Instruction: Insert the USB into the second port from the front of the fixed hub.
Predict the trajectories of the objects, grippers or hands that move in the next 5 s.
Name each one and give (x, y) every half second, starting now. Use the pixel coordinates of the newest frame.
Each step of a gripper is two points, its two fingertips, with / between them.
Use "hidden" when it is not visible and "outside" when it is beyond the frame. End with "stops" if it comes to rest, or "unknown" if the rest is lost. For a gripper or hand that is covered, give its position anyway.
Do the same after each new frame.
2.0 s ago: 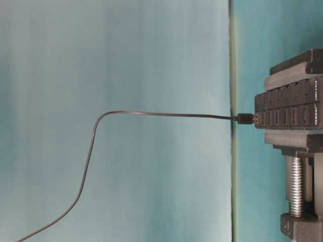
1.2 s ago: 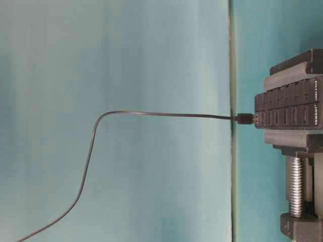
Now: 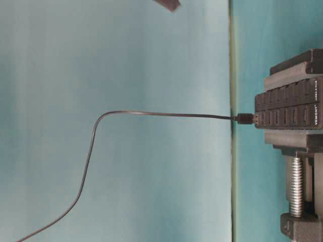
black USB plug with cable: (247, 119) (247, 119) (247, 119) (247, 119) (247, 119) (247, 119) (247, 119) (247, 119) (247, 119) (237, 119) (227, 119)
robot's right gripper: (176, 3)/(176, 3) (202, 50)/(201, 50) (220, 82)/(220, 82) (226, 98)/(225, 98) (227, 98)/(227, 98) (236, 102)/(221, 97) (241, 113)/(224, 107) (246, 123)/(229, 116) (242, 120)/(237, 118) (241, 119)/(239, 119) (237, 120)/(236, 119)

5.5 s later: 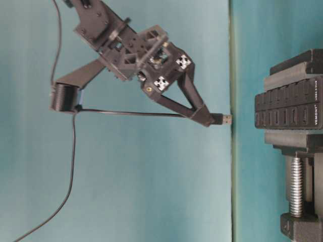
black USB plug with cable: (218, 119) (217, 122) (216, 125) (216, 124) (248, 122) (262, 120) (274, 116) (277, 116) (280, 118) (282, 117) (283, 117)
robot's right gripper: (210, 118)/(209, 117) (210, 119)/(209, 119) (207, 123)/(206, 123) (203, 123)/(203, 122) (235, 120)/(234, 120) (251, 118)/(250, 118) (261, 117)/(259, 117) (267, 112)/(266, 112) (267, 120)/(266, 120) (274, 113)/(273, 113) (279, 108)/(278, 109)

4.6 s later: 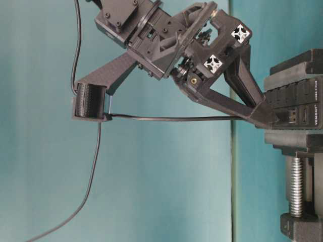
robot's right gripper: (275, 112)/(273, 112) (281, 108)/(279, 108) (287, 104)/(285, 104) (293, 99)/(291, 99) (292, 100)/(290, 100) (304, 101)/(285, 102) (311, 96)/(280, 99) (287, 94)/(261, 97) (247, 60)/(229, 70) (214, 34)/(202, 49) (215, 23)/(203, 42)

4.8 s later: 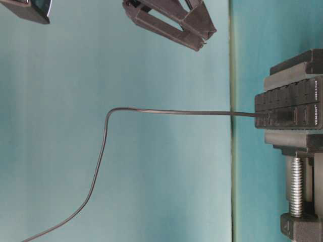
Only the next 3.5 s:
robot's right gripper: (214, 25)/(202, 43) (219, 20)/(206, 39) (219, 21)/(206, 40) (219, 23)/(206, 41) (219, 22)/(206, 41) (223, 21)/(209, 40) (224, 24)/(210, 42) (224, 24)/(210, 42)

